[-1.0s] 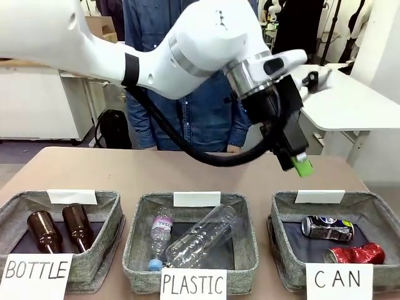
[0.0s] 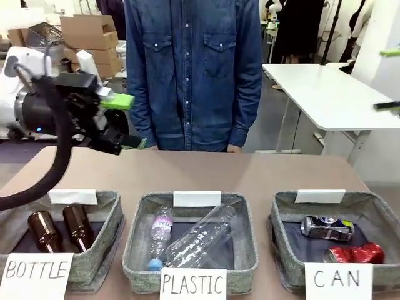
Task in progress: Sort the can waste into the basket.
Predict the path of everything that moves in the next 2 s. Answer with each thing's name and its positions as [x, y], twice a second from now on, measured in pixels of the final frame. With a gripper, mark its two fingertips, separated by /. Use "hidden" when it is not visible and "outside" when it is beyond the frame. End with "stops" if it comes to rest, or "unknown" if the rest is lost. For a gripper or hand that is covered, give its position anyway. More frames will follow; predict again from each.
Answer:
robot's left gripper: [134, 104]/[146, 139] [93, 110]/[120, 146] stops
robot's right gripper: [374, 106]/[380, 57] [325, 130]/[326, 80] [318, 127]/[319, 78] stops

